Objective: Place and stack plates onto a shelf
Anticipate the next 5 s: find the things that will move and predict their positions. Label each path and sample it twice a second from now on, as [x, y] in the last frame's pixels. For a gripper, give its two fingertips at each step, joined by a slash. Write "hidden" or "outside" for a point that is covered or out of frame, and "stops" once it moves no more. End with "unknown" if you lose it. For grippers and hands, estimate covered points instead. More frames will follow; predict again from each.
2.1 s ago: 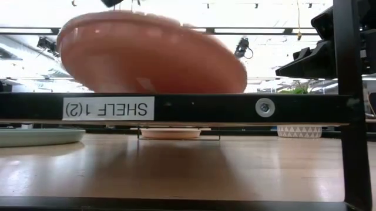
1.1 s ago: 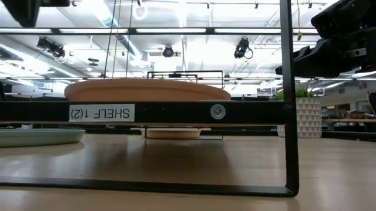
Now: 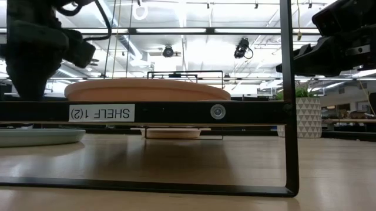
coral plate: [147, 96] [147, 96] [147, 96] [147, 96] [147, 96] [147, 96] [147, 96] [147, 96] [147, 96] [163, 97] [163, 97]
green plate: [34, 137] [34, 137] [68, 75] [102, 13] [111, 18] [134, 23] [152, 33] [152, 52] [145, 54] [161, 82] [163, 89]
robot's left gripper: [36, 114]/[37, 114] [42, 138]/[43, 139] [38, 130]/[38, 131] outside [54, 13]/[52, 12] [66, 50]/[65, 51] [81, 63]/[79, 64] [79, 84]/[77, 85] [70, 83]/[67, 84] [96, 74]/[82, 76] [102, 78]/[95, 79]

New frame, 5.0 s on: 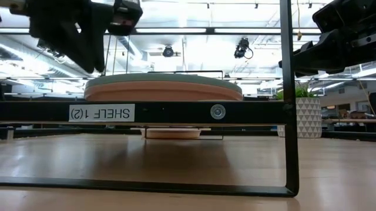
peach plate: hidden hidden hidden hidden hidden hidden hidden [41, 23] [112, 26] [163, 51] [162, 66]
robot's left gripper: [102, 78]/[95, 79] [78, 64]/[73, 64] outside outside outside outside outside [49, 38]/[49, 38] [111, 63]/[111, 63] [134, 84]/[135, 84] [131, 92]/[132, 92]
robot's right gripper: [282, 63]/[278, 65] [283, 61]/[278, 63] [283, 59]/[278, 61] [283, 56]/[279, 58] [284, 56]/[279, 58] [284, 56]/[279, 58] [283, 55]/[279, 57] [285, 54]/[280, 56] [285, 56]/[280, 57] [285, 55]/[280, 57] [290, 53]/[284, 55]

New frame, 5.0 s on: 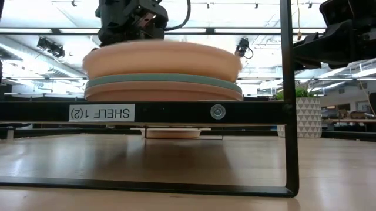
peach plate: [162, 66] [163, 82] stops
beige plate: [171, 133] [171, 133] [171, 133] [171, 133] [171, 133] [171, 133] [171, 133] [171, 133] [168, 133] [153, 133] [138, 133]
robot's left gripper: [131, 92]/[132, 92] [129, 93]/[136, 89] [136, 75]/[140, 67] [126, 72]/[128, 67] [158, 53]/[161, 50] [153, 93]/[156, 92] [164, 111]/[170, 108] [160, 123]/[166, 123] [148, 134]/[154, 134] [118, 130]/[125, 131] [108, 114]/[114, 116]
robot's right gripper: [290, 53]/[284, 55] [290, 52]/[284, 53] [291, 52]/[285, 54] [299, 56]/[292, 58] [297, 59]/[290, 61] [294, 54]/[288, 56] [294, 69]/[288, 70] [294, 69]/[288, 69] [294, 68]/[288, 69] [295, 68]/[289, 69] [296, 64]/[290, 66]

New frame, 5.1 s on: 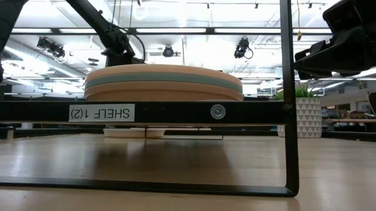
beige plate: [135, 133] [133, 133] [129, 130] hidden [151, 23] [137, 7] [138, 16] [149, 36] [162, 57] [165, 71] [157, 75]
robot's left gripper: [108, 117]/[114, 118] [104, 131]/[110, 132] [107, 132]/[108, 132] [117, 96]/[117, 96] [130, 44]/[130, 44] [129, 22]/[129, 22] [107, 43]/[107, 43] [114, 77]/[115, 76] [125, 88]/[125, 88] [120, 97]/[122, 96] [105, 86]/[115, 81]

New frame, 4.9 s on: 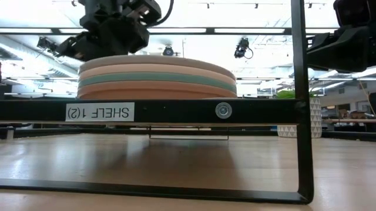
robot's left gripper: [109, 91]/[120, 86] [177, 42]/[184, 30] [181, 20]/[181, 11] [160, 6]/[157, 3] [126, 8]/[121, 5] [97, 36]/[92, 33] [79, 26]/[72, 21] [68, 15]/[59, 5] stops
robot's right gripper: [299, 59]/[292, 60] [299, 60]/[292, 60] [303, 32]/[295, 35] [299, 30]/[299, 30] [292, 34]/[292, 34] [295, 20]/[295, 21] stops

